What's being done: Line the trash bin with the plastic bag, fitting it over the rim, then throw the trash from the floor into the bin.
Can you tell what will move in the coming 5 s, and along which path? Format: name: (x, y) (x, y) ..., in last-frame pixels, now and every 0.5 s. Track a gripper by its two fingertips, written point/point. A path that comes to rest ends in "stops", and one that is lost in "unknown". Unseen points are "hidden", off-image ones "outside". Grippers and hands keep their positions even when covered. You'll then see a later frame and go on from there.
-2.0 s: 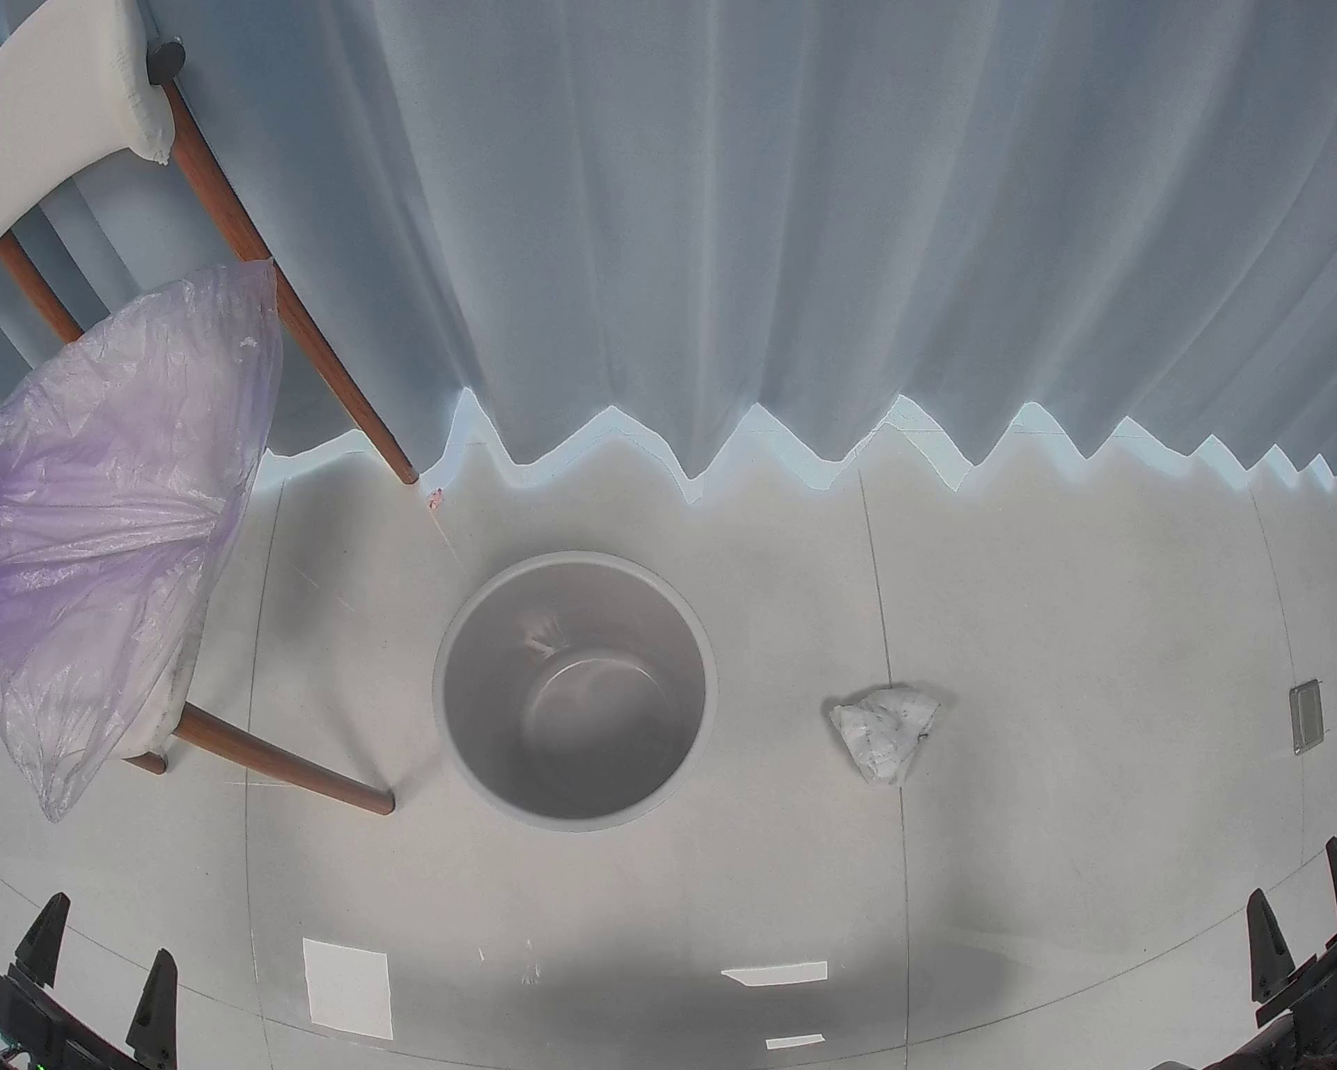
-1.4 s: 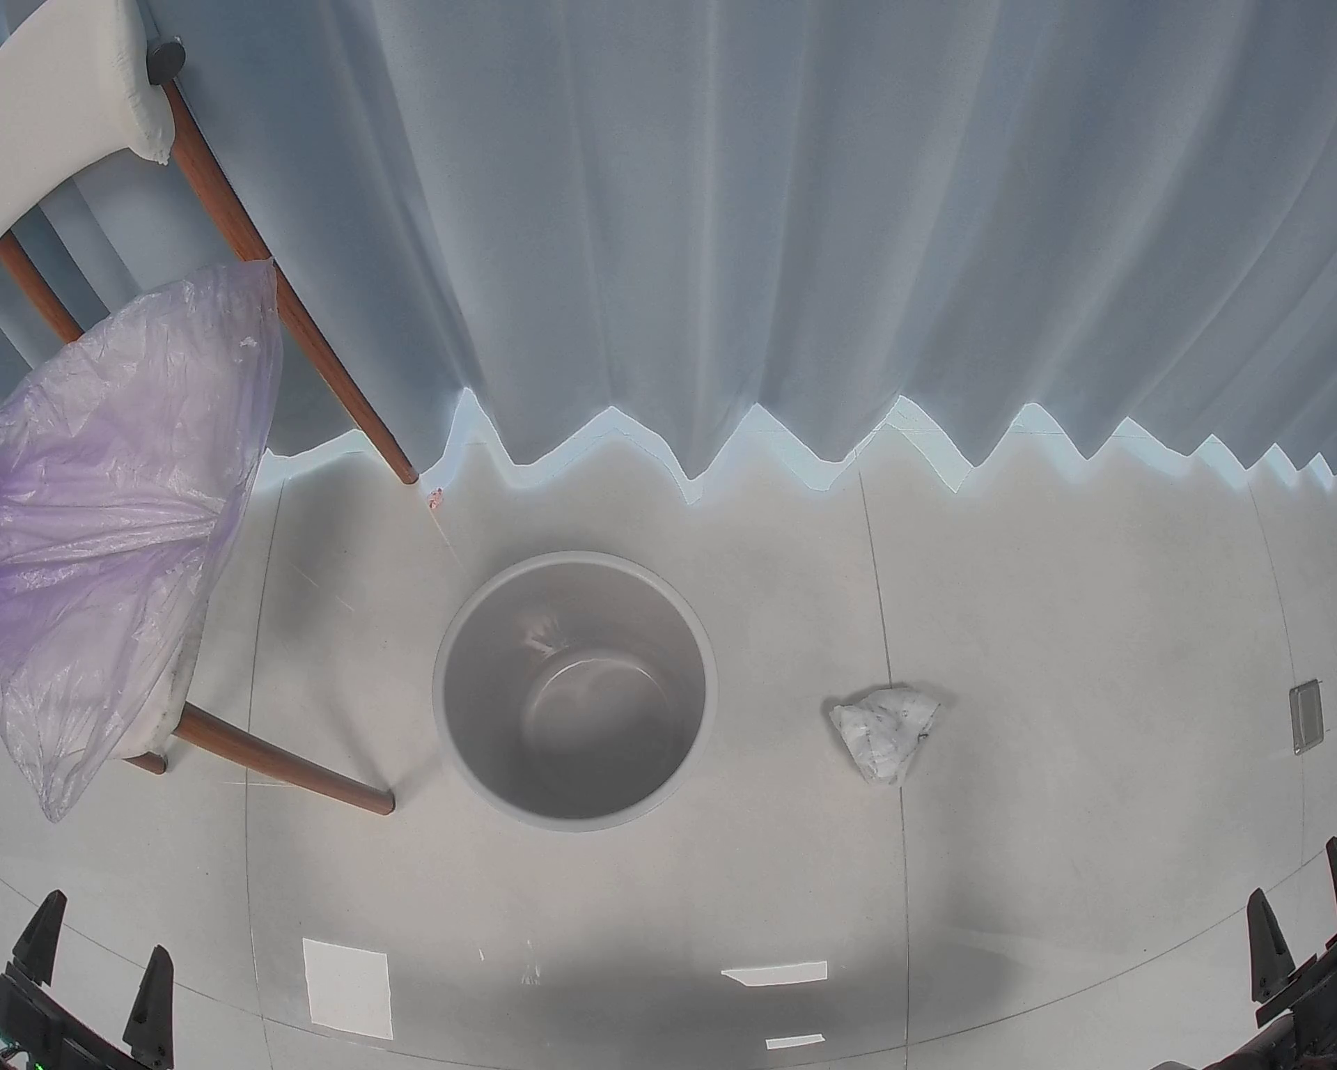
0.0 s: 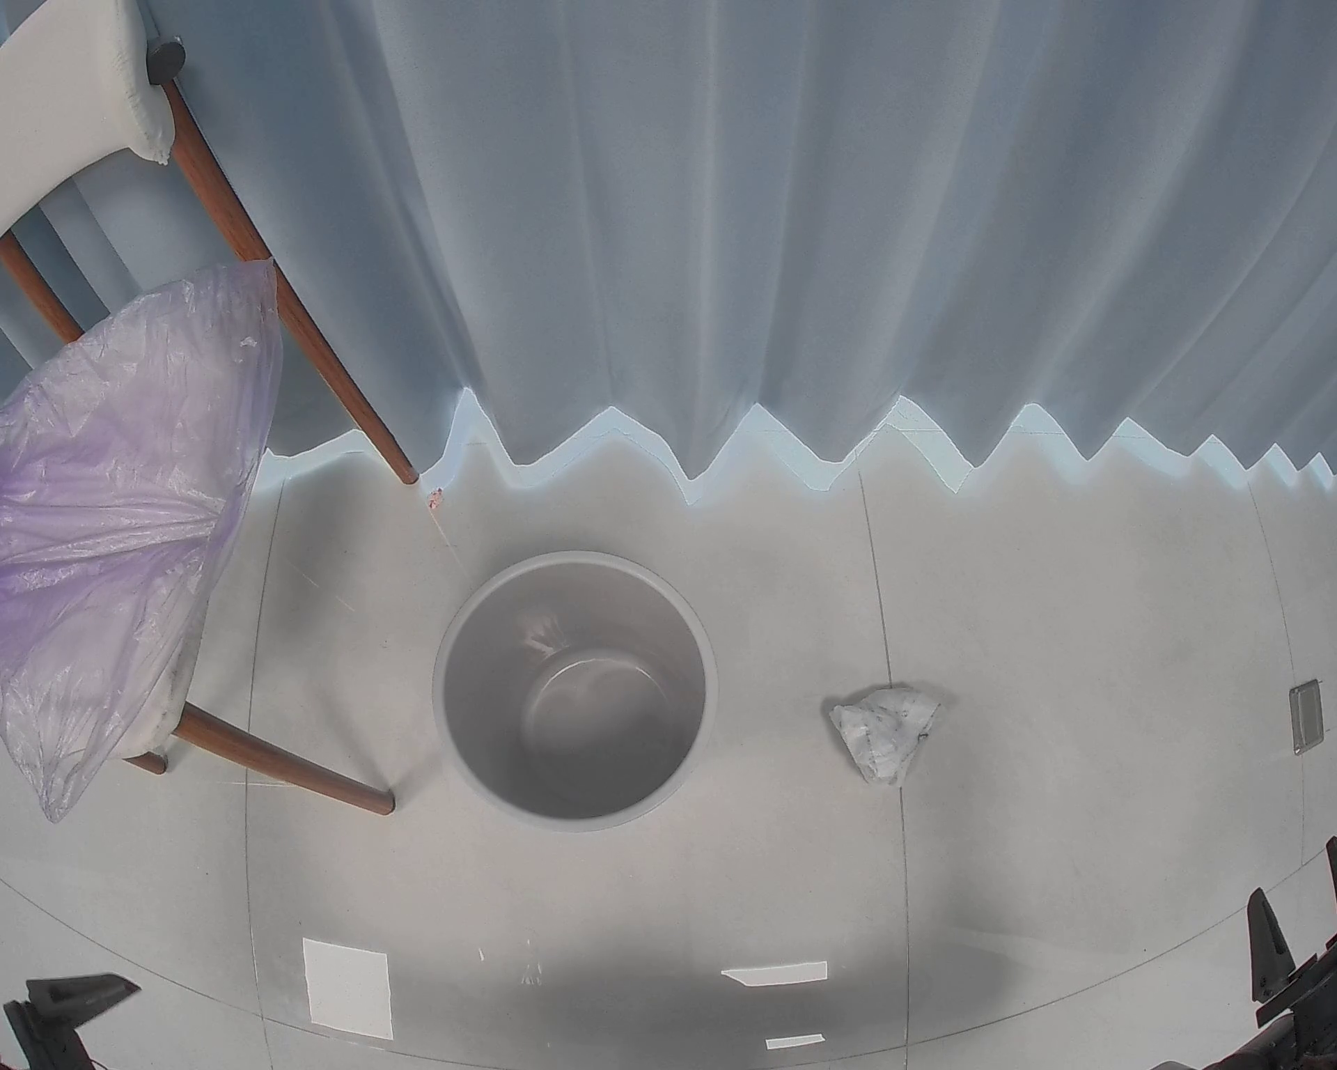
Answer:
robot's left gripper: (125, 983)/outside outside (49, 1020)/outside (34, 895)/outside (16, 804)/outside (44, 761)/(19, 1014) (79, 737)/(40, 944) (119, 709)/(84, 851) (132, 671)/(120, 764) (137, 662)/(137, 737) (163, 656)/(203, 727)

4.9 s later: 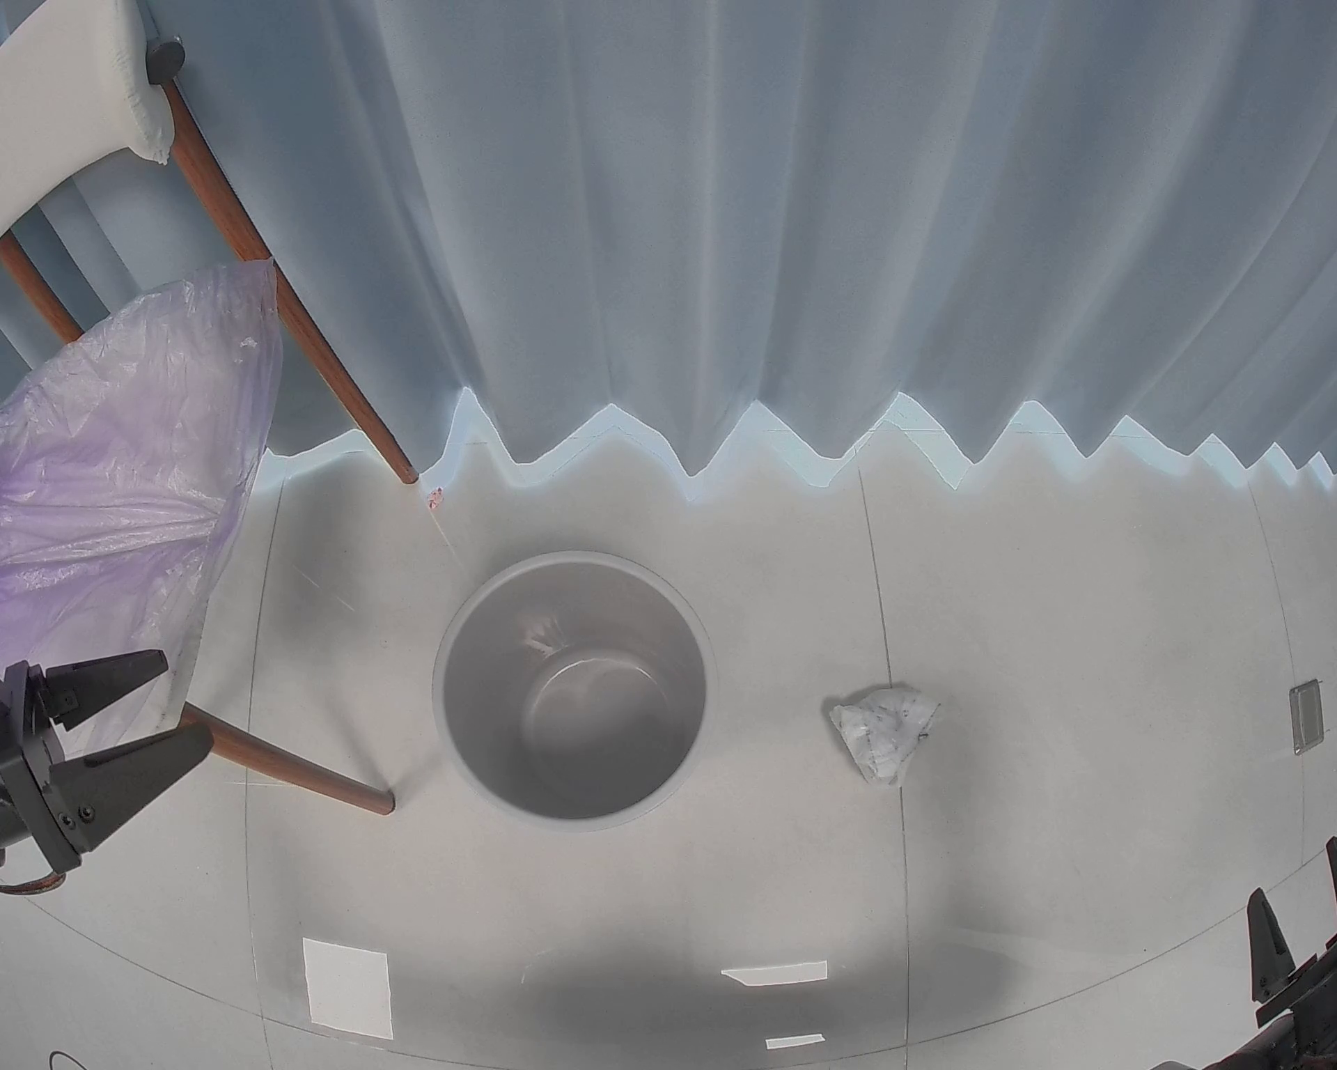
robot's left gripper: (159, 655)/(197, 730) (157, 609)/(214, 662) (211, 636)/(285, 697) (238, 647)/(326, 711) (267, 630)/(363, 691) (301, 633)/(412, 685) (271, 586)/(388, 607) (236, 583)/(361, 602) (282, 529)/(407, 555) (247, 525)/(371, 563) (207, 469)/(329, 521)

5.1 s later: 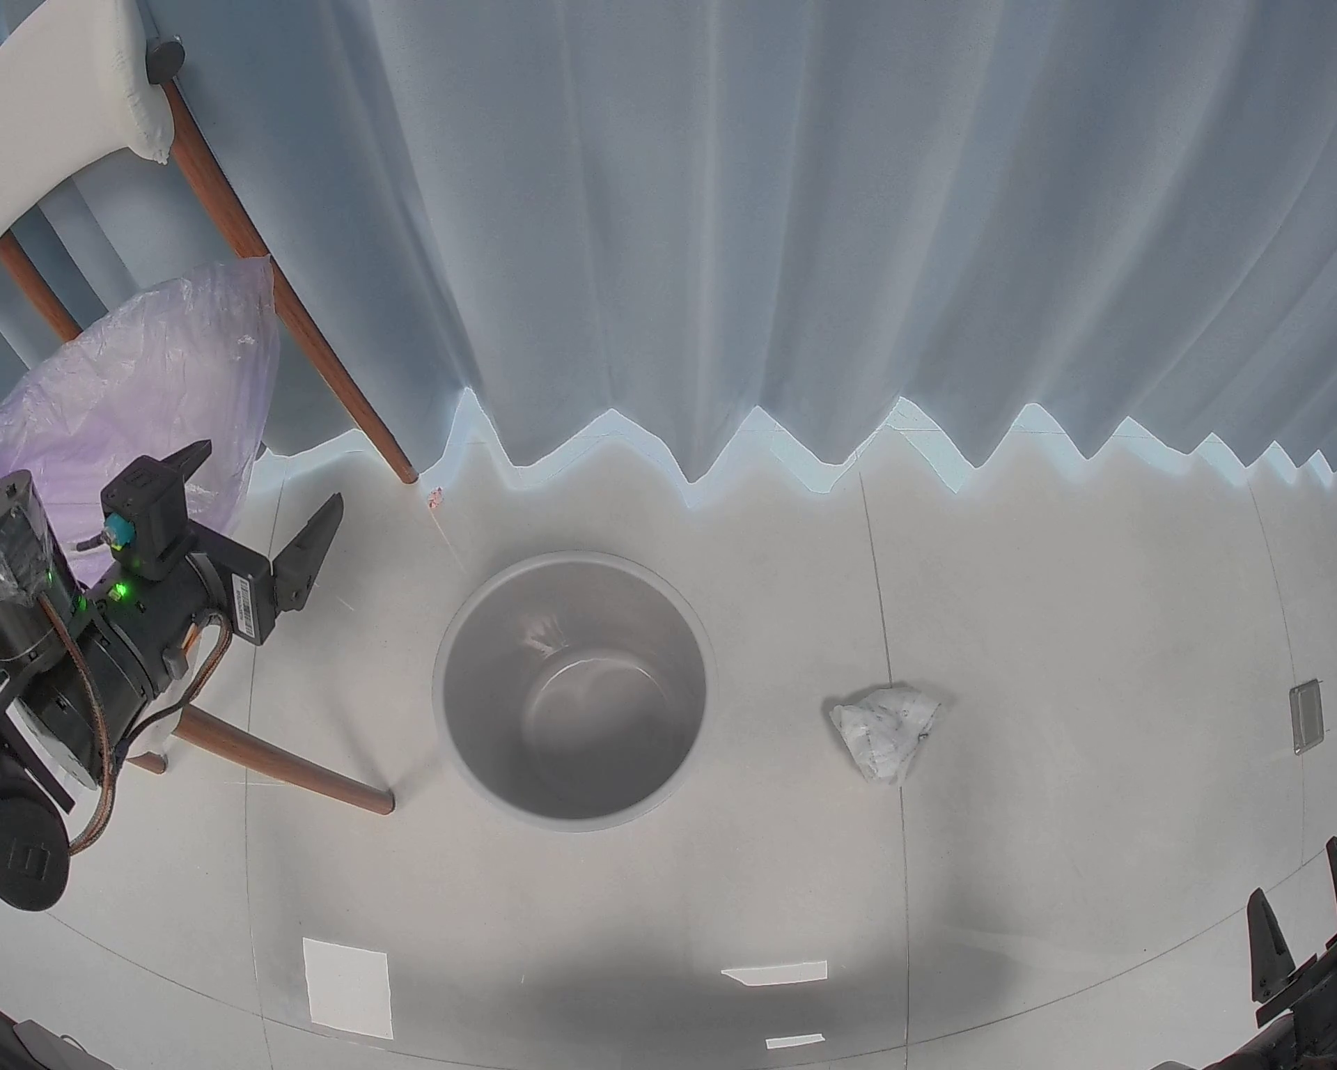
purple plastic bag: (109, 518) (109, 517) (109, 516) (109, 514) (113, 500) (118, 486) (145, 474) (197, 452) (262, 446) (353, 460) (444, 474)
robot's left gripper: (210, 447)/(333, 501) (219, 477)/(336, 549) (161, 458)/(271, 536) (157, 483)/(241, 543) (173, 492)/(179, 495) (197, 441)/(202, 442) (227, 414)/(231, 414) (290, 357)/(295, 356) (390, 390)/(396, 390) (501, 446)/(508, 447) (619, 436)/(627, 438)

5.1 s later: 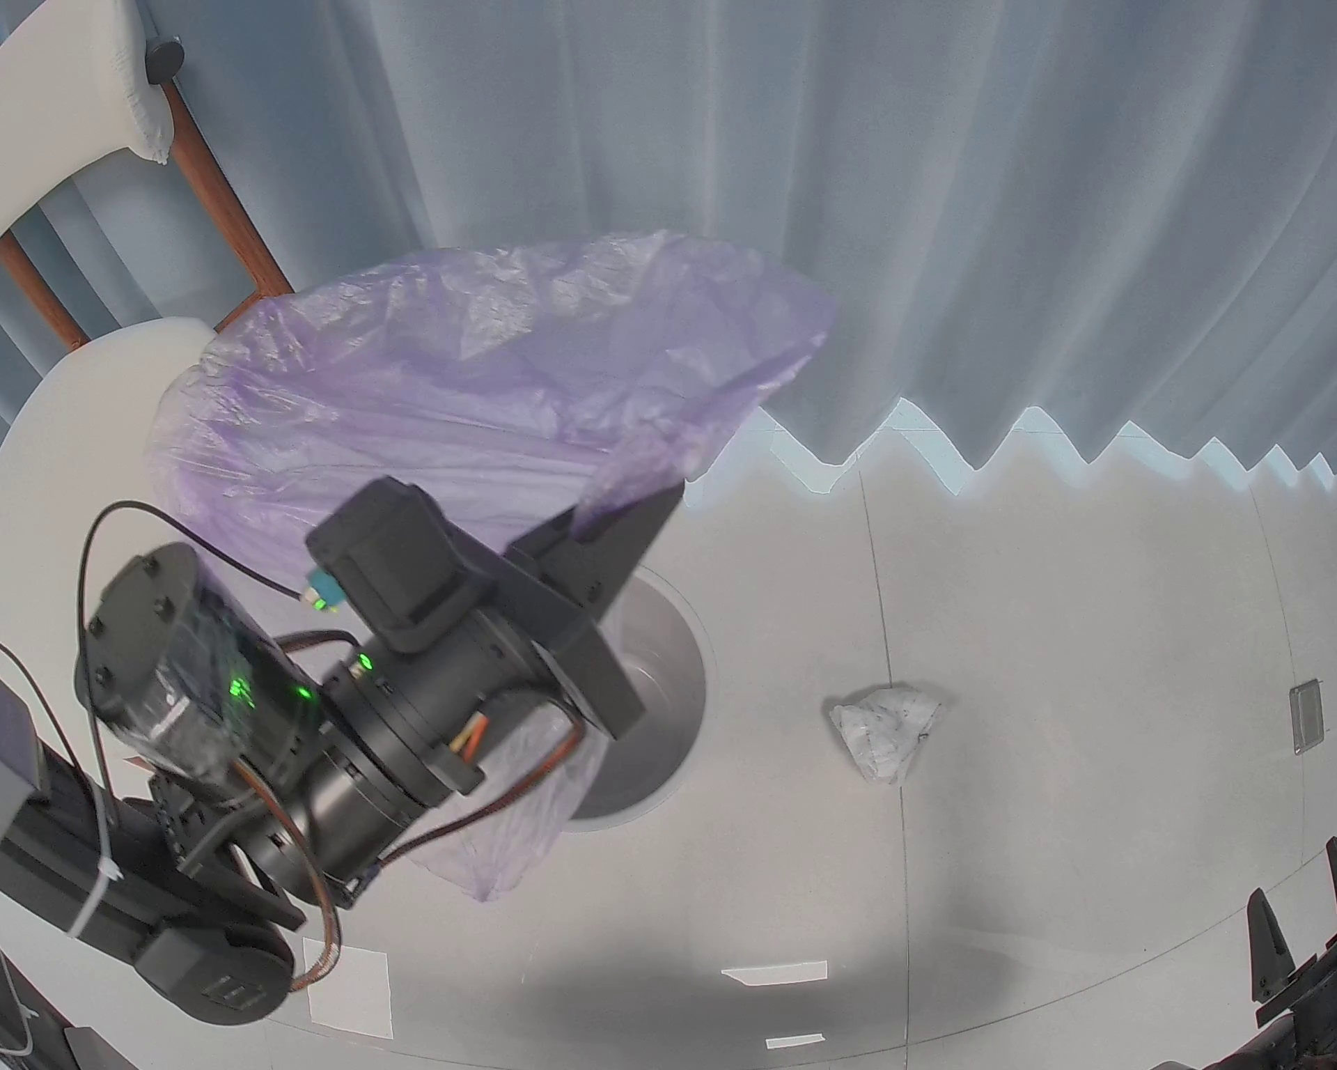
purple plastic bag: (462, 476) (600, 566) (581, 610) (602, 564) (618, 541) (600, 531) (571, 494) (550, 470) (541, 469) (531, 451) (538, 507)
robot's left gripper: (665, 471)/(673, 473) (712, 567)/(720, 571) (580, 498)/(587, 500) (603, 473)/(611, 476) (582, 448)/(590, 450) (545, 429)/(554, 432) (496, 371)/(504, 373) (452, 360)/(460, 362) (443, 378)/(451, 380) (405, 319)/(413, 321) (429, 433)/(436, 435)

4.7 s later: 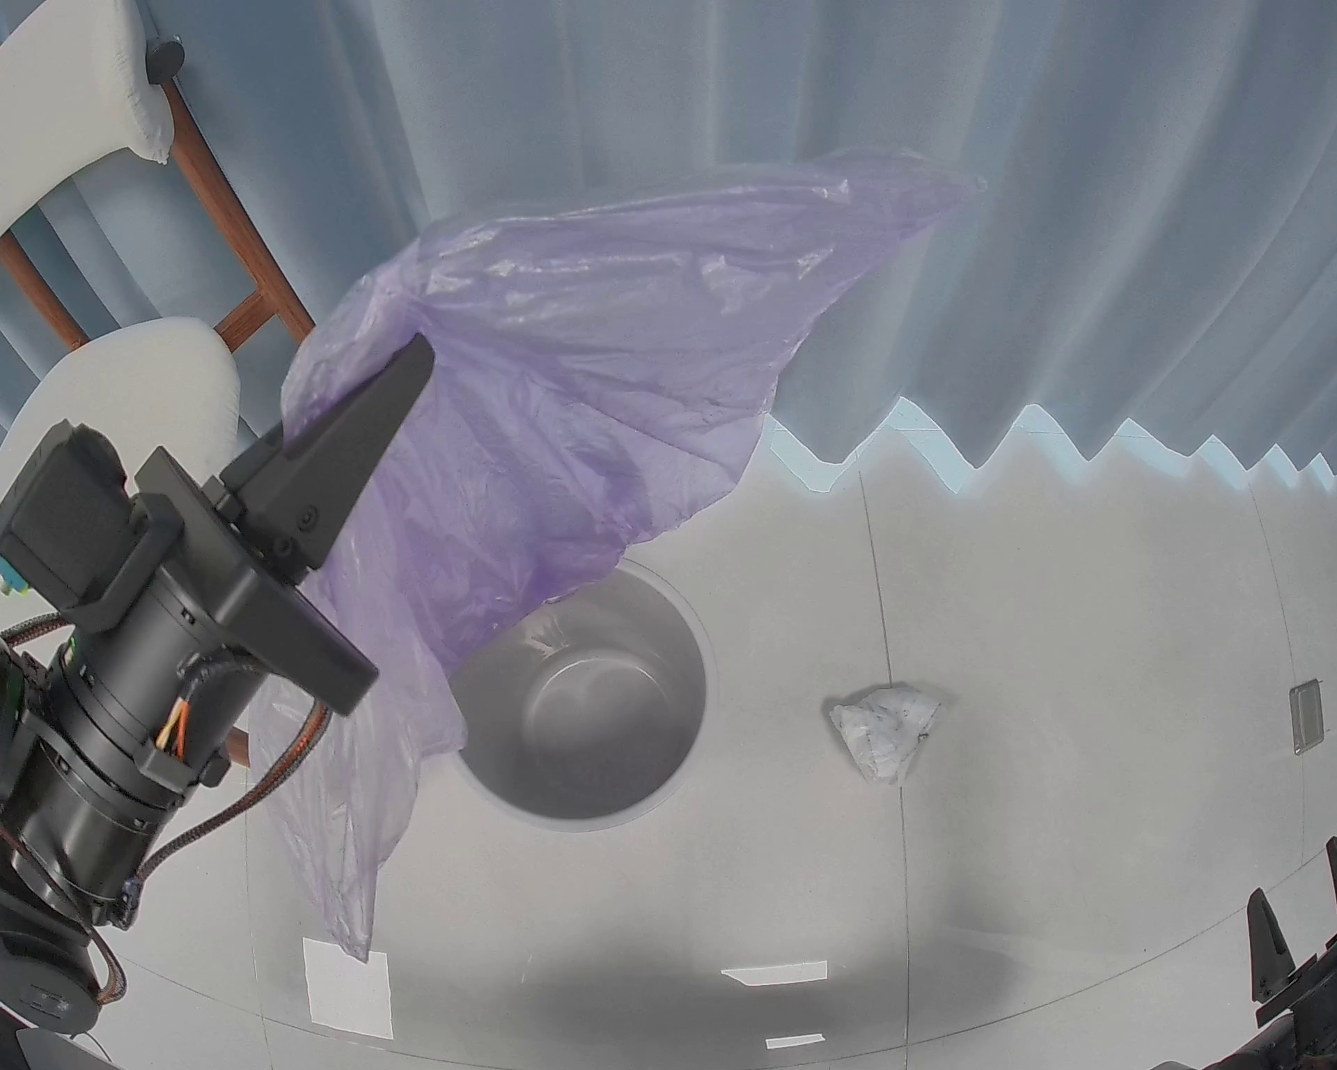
purple plastic bag: (526, 443) (545, 550) (608, 624) (663, 694) (656, 718) (586, 662) (507, 585) (493, 584) (511, 595) (518, 592) (519, 581)
robot's left gripper: (406, 349)/(414, 351) (435, 454)/(442, 456) (526, 554)/(534, 559) (604, 645)/(613, 653) (592, 648)/(600, 655) (436, 574)/(443, 578) (352, 505)/(358, 507) (373, 527)/(379, 530) (389, 512)/(395, 513) (406, 512)/(412, 513) (401, 478)/(407, 479)

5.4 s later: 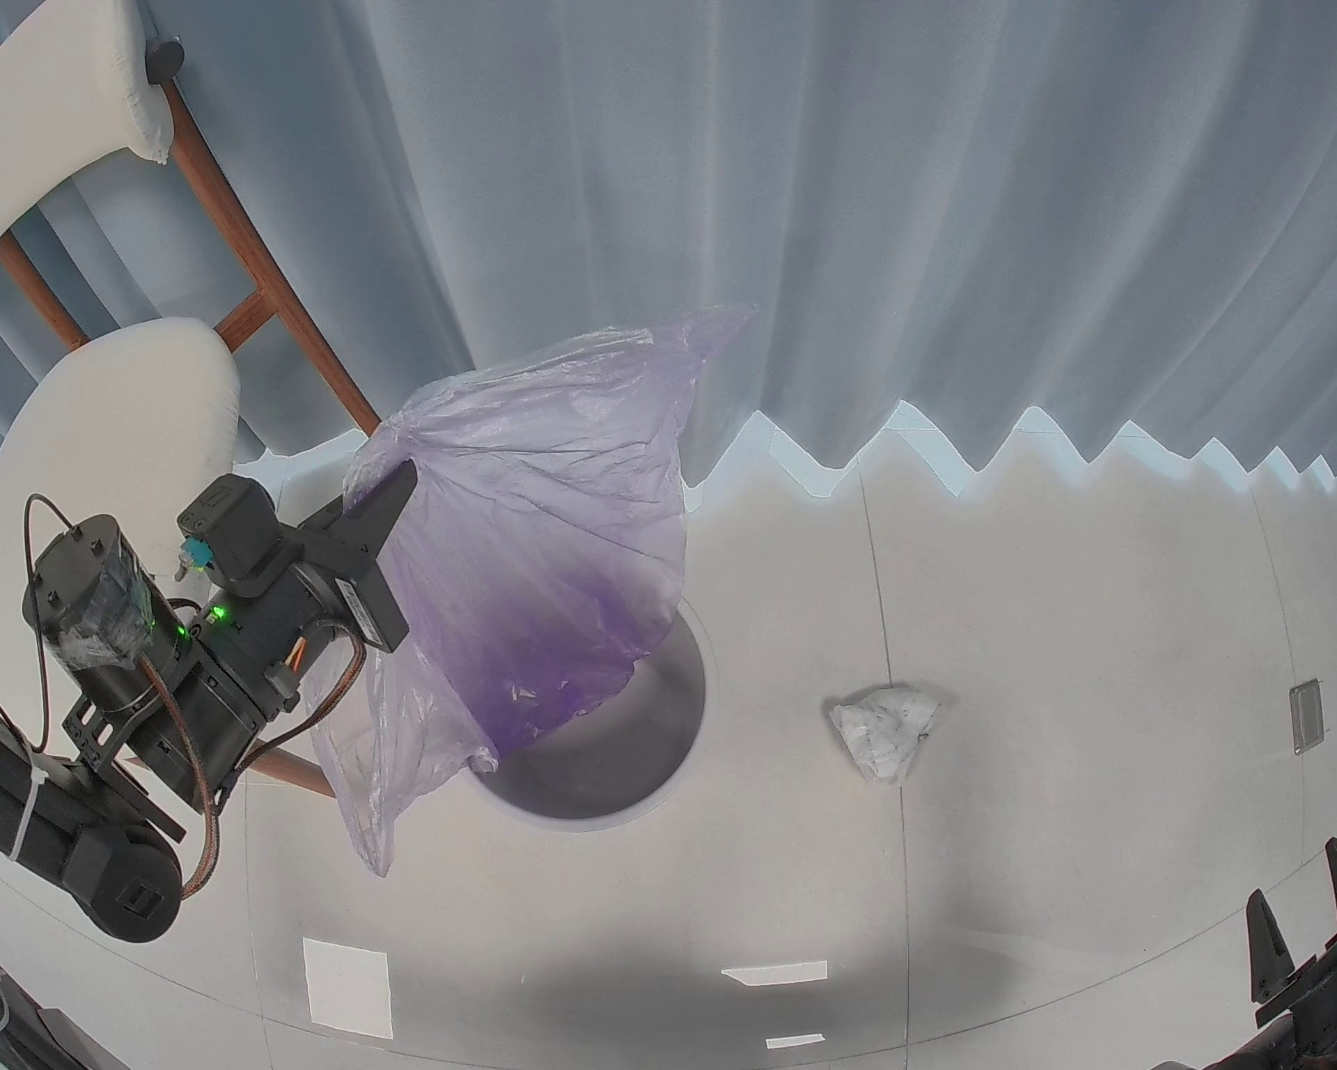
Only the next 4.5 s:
purple plastic bag: (514, 558) (524, 555) (535, 552) (534, 545) (525, 518) (518, 494) (517, 502) (520, 509) (518, 508) (520, 521)
robot's left gripper: (401, 469)/(407, 470) (397, 468)/(403, 469) (423, 452)/(429, 453) (429, 434)/(435, 435) (422, 437)/(428, 438) (398, 371)/(404, 371) (409, 401)/(415, 402) (407, 408)/(413, 408) (403, 409)/(409, 410) (408, 428)/(414, 428)
robot's right gripper: (1258, 896)/(1329, 849) (1257, 897)/(1329, 848) (1258, 895)/(1331, 846) (1328, 832)/outside (1298, 883)/(1324, 827) (1281, 973)/(1247, 897) (1283, 900)/(1208, 904) (1244, 848)/(1150, 947) (1055, 858)/(1047, 932) (942, 796)/(971, 818)

